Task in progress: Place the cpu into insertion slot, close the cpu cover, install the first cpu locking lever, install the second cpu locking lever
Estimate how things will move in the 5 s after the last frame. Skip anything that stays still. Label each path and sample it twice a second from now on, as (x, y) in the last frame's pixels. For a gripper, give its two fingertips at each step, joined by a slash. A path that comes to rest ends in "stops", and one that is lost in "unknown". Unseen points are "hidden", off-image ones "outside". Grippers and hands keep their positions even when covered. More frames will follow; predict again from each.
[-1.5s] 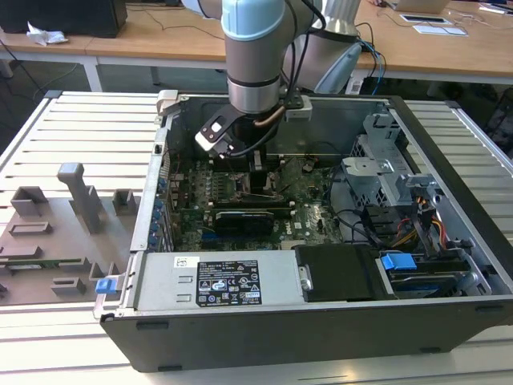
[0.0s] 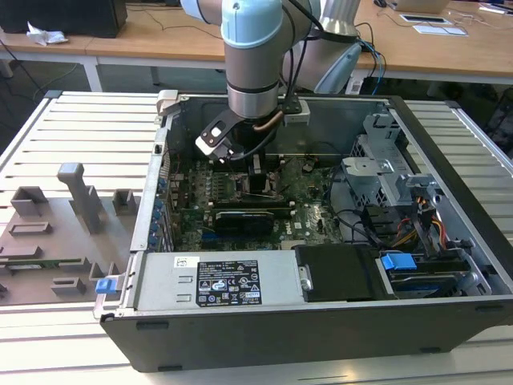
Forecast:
gripper: (256, 196)/(254, 180) (256, 197)/(254, 181) (256, 197)/(254, 181) (255, 197)/(253, 180) (255, 198)/(253, 179) (256, 192)/(253, 173) (256, 184)/(254, 171) (256, 171)/(256, 171) (257, 163)/(257, 162) (257, 157)/(257, 156) (257, 154)/(257, 154)

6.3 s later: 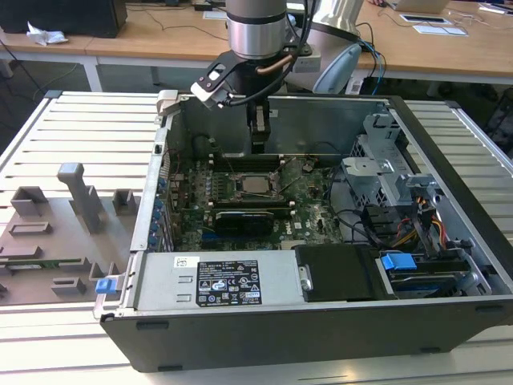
gripper: (258, 153)/(258, 153) (258, 153)/(258, 153) (261, 153)/(261, 153) (269, 153)/(269, 153) (271, 154)/(271, 154) (278, 154)/(278, 154) (285, 154)/(285, 154) (292, 154)/(292, 154) (298, 154)/(298, 154) (304, 154)/(304, 154) (309, 155)/(309, 154)

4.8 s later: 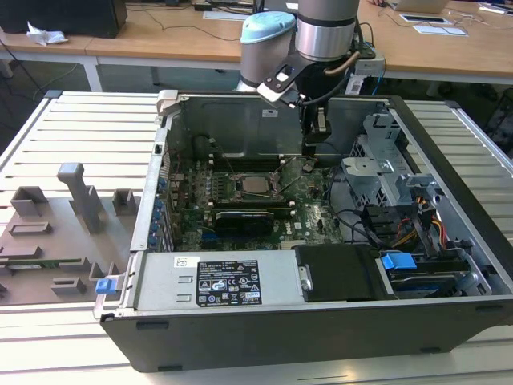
metal CPU cover: (288, 174) (288, 174) (288, 174) (288, 174) (288, 174) (288, 174) (285, 173) (281, 172) (278, 172) stops
gripper: (308, 155)/(308, 154) (310, 156)/(310, 156) (309, 160)/(309, 159) (308, 164)/(308, 164) (307, 166)/(307, 166) (306, 167)/(306, 167) (303, 167)/(303, 167) (298, 167)/(298, 167) (294, 167)/(294, 167) (289, 167)/(289, 167) (286, 167)/(286, 167)

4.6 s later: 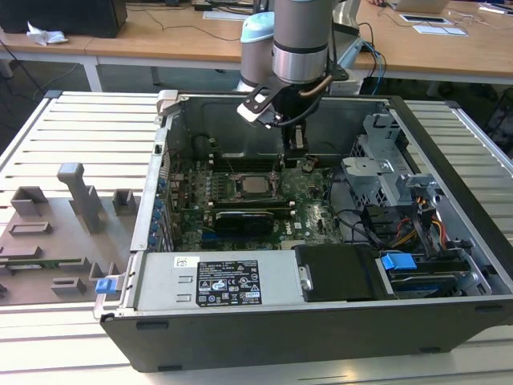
metal CPU cover: (276, 172) (273, 172) (266, 176) (256, 184) stops
gripper: (289, 167)/(289, 167) (286, 167)/(286, 167) (283, 167)/(283, 167) (281, 167)/(281, 167) (277, 168)/(277, 167) (273, 168)/(273, 167) (270, 168)/(270, 168) (265, 168)/(265, 168) (261, 168)/(261, 168) (258, 170)/(258, 169) (257, 172)/(257, 171)

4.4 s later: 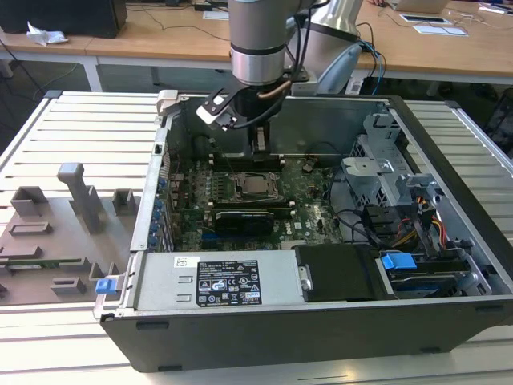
gripper: (258, 169)/(258, 169) (257, 171)/(257, 171) (256, 174)/(256, 174) (254, 177)/(254, 177) (248, 180)/(248, 180) (245, 182)/(245, 182) (242, 184)/(242, 184) (242, 185)/(242, 184) (246, 182)/(246, 181) (245, 179)/(245, 179) (238, 180)/(238, 180)

